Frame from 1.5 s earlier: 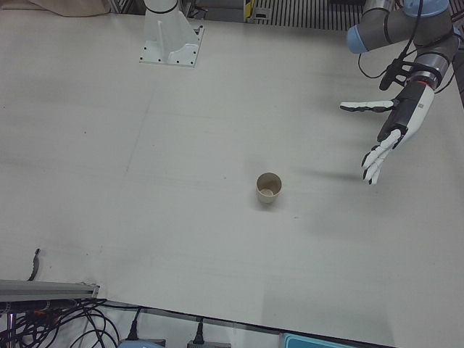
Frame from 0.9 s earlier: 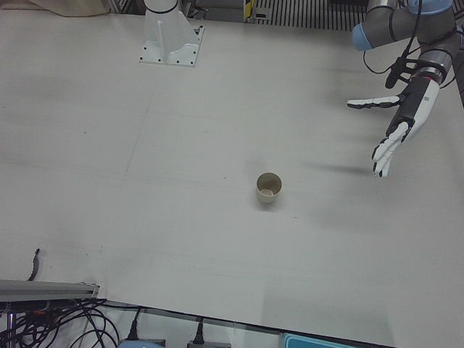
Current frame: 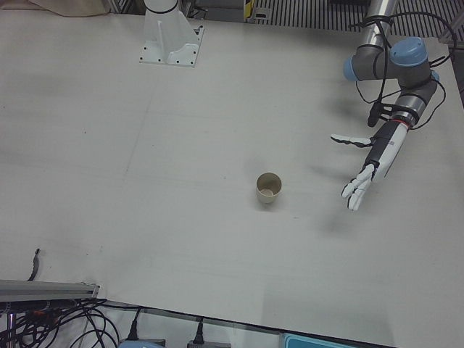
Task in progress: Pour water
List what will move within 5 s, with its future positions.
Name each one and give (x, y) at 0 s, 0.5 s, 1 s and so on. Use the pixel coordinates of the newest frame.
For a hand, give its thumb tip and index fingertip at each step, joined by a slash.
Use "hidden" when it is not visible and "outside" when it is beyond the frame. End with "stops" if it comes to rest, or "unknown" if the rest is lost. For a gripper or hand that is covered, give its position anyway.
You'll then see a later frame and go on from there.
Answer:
beige cup: (269, 188) (269, 188) (269, 188) (269, 188) (269, 188) (269, 188) (263, 184) (257, 181) (257, 180) (255, 175) (248, 167)
right robot hand: (331, 136)/(342, 196) (319, 144)/(325, 202) (306, 152)/(309, 207) (294, 156)/(293, 210) (281, 159)/(278, 212) (269, 162)/(264, 214) (261, 163)/(257, 204) (253, 164)/(251, 194) (250, 162)/(252, 191) (246, 156)/(251, 187) (239, 147)/(245, 180)

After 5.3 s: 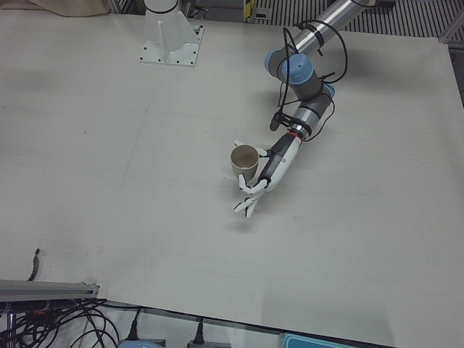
beige cup: (244, 162) (237, 153) (235, 147) (233, 143) (232, 142) (231, 142) (232, 142) (233, 142) (234, 142) (236, 142) (230, 141)
right robot hand: (235, 142)/(241, 175) (233, 136)/(233, 165) (233, 131)/(228, 160) (233, 128)/(224, 156) (232, 127)/(223, 155) (231, 127)/(222, 155) (232, 127)/(222, 155) (233, 127)/(223, 155) (234, 127)/(225, 155) (236, 127)/(227, 155) (231, 126)/(221, 154)

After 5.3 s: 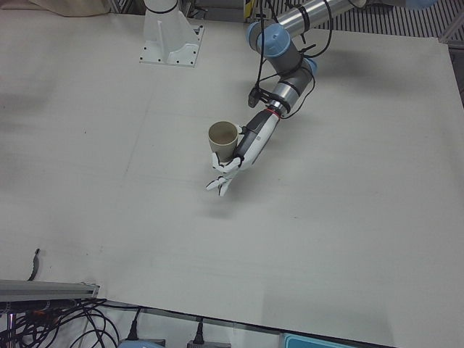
beige cup: (223, 141) (174, 131) (128, 122) (113, 115) (97, 108) (92, 103) (111, 104) (144, 113) (198, 133) (251, 153) (282, 165)
right robot hand: (224, 125)/(215, 153) (174, 116)/(164, 143) (127, 107)/(118, 134) (112, 100)/(102, 127) (98, 93)/(86, 119) (93, 88)/(80, 114) (111, 89)/(100, 115) (145, 98)/(134, 124) (198, 119)/(188, 145) (251, 139)/(242, 165) (281, 152)/(273, 178)

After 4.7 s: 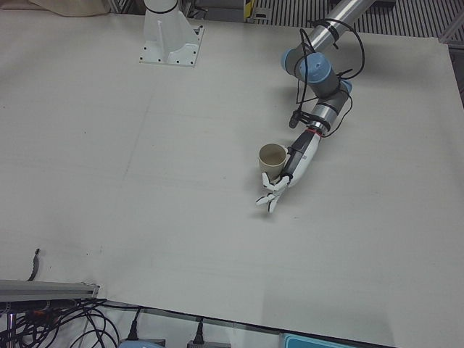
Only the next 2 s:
beige cup: (273, 161) (287, 168) (289, 171) (290, 174) (291, 176)
right robot hand: (273, 148)/(264, 173) (285, 154)/(279, 181) (281, 155)/(279, 191) (278, 156)/(279, 201) (276, 157)/(279, 207)

